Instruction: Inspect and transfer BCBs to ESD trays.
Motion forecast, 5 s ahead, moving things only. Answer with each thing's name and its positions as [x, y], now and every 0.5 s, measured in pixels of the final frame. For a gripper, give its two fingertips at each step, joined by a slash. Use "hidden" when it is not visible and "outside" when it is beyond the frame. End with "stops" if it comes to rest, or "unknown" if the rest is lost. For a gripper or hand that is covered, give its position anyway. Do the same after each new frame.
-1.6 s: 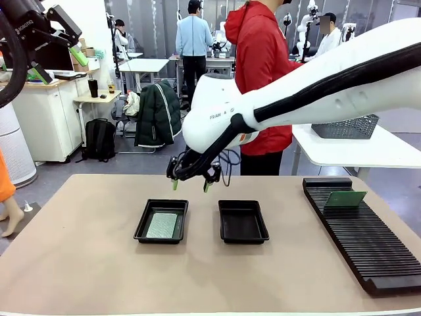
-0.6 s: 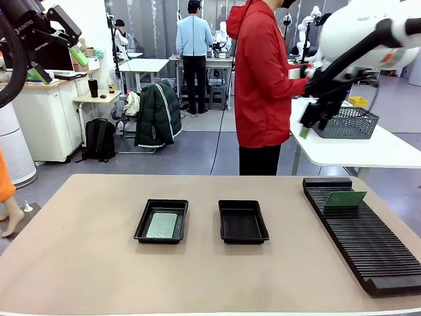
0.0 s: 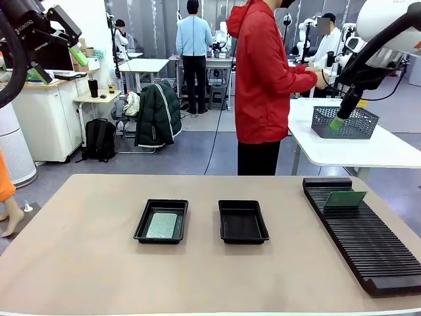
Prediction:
robot's left gripper: [85, 66]/[53, 82] [85, 66]/[53, 82] [86, 66]/[53, 82] [86, 66]/[53, 82] [112, 113]/[81, 125] [132, 159]/[102, 166] [142, 189]/[114, 191] [152, 207]/[126, 207] [158, 215]/[132, 215] [157, 215]/[131, 215] [155, 216]/[137, 215]
robot's right gripper: [339, 116]/[334, 127] [348, 112]/[355, 126] [353, 109]/[366, 124] stops

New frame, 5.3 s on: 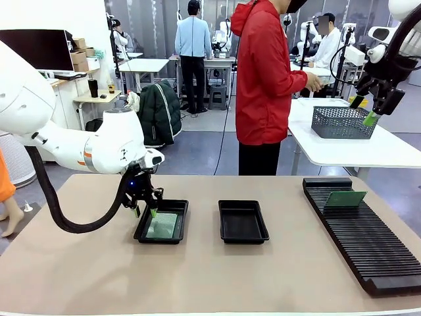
black plastic tray: [162, 221] [162, 221] [161, 223] [159, 220] [145, 217] [110, 222] [86, 226] [79, 228] [72, 229] [68, 231] [68, 232]
green circuit board: [162, 225] [162, 225] [161, 226] [159, 224] [151, 223] [115, 227] [91, 231] [85, 233] [78, 236] [74, 237] [74, 238]
robot's left gripper: [153, 217]/[141, 216] [147, 217]/[146, 217] [146, 217]/[146, 217] [144, 214]/[143, 214] [129, 211]/[128, 211] [99, 215]/[99, 216] [57, 223]/[56, 223] [43, 225]/[42, 226] [50, 224]/[49, 224] [53, 225]/[52, 225] [58, 223]/[48, 227]

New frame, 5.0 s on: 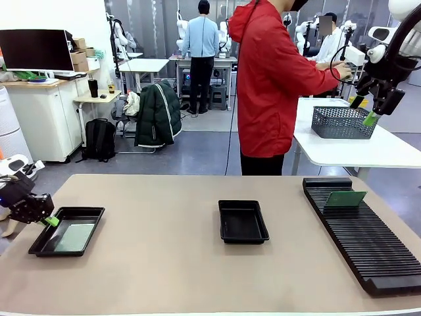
robot's left gripper: [58, 223]/[48, 227] [56, 214]/[33, 222] [50, 198]/[22, 205] [45, 187]/[15, 191] stops
robot's right gripper: [353, 109]/[365, 124] [353, 109]/[365, 124] [353, 109]/[365, 124] [353, 109]/[365, 124] [353, 109]/[365, 124] [353, 109]/[365, 124] [353, 109]/[365, 124] [353, 109]/[365, 124] [352, 111]/[365, 127] [352, 133]/[365, 151] [350, 155]/[362, 176]

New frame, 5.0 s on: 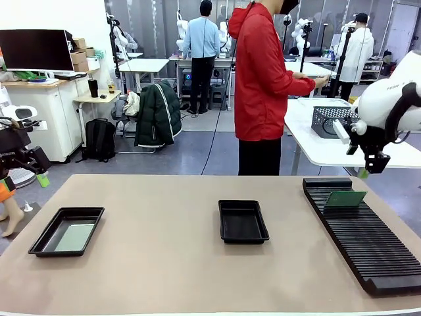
robot's right gripper: [350, 155]/[362, 176] [346, 175]/[358, 194] [343, 187]/[355, 205] [344, 189]/[356, 207] [343, 189]/[354, 207] [345, 190]/[354, 206] [345, 195]/[352, 207] [346, 195]/[351, 205] [347, 198]/[351, 203] [348, 200]/[349, 201] [349, 199]/[349, 200]

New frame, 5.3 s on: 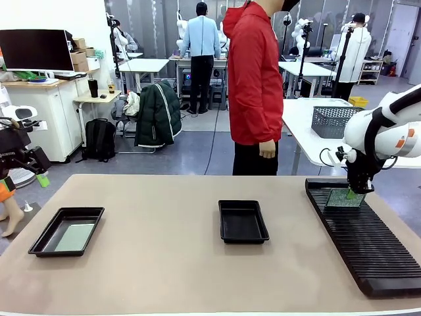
green circuit board: [347, 197] [360, 159] [387, 114] [391, 101] [391, 98] [391, 98] [383, 115] [344, 144] [300, 175] [269, 195] [253, 205]
robot's right gripper: [350, 197]/[350, 198] [365, 157]/[366, 157] [390, 116]/[391, 116] [397, 98]/[397, 99] [396, 97]/[397, 98] [396, 97]/[397, 98] [388, 116]/[388, 116] [348, 140]/[347, 140] [302, 176]/[302, 175] [270, 193]/[269, 192] [254, 208]/[253, 207]

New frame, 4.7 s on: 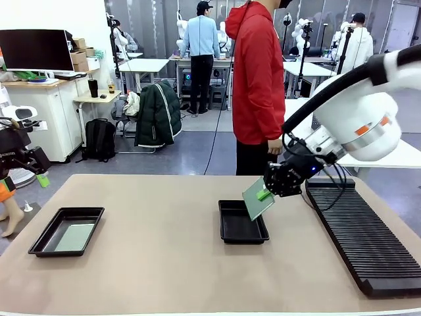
green circuit board: [259, 199] [250, 209] [241, 219] [238, 219] [236, 218] [236, 219] [237, 222] [239, 225] stops
robot's right gripper: [261, 197]/[260, 197] [250, 212]/[249, 212] [242, 220]/[242, 219] [238, 221]/[238, 220] [237, 221]/[236, 221] [237, 222]/[236, 221] [243, 226]/[232, 216] [255, 215]/[233, 203] [274, 198]/[248, 193] [278, 196]/[252, 191] [278, 196]/[252, 191]

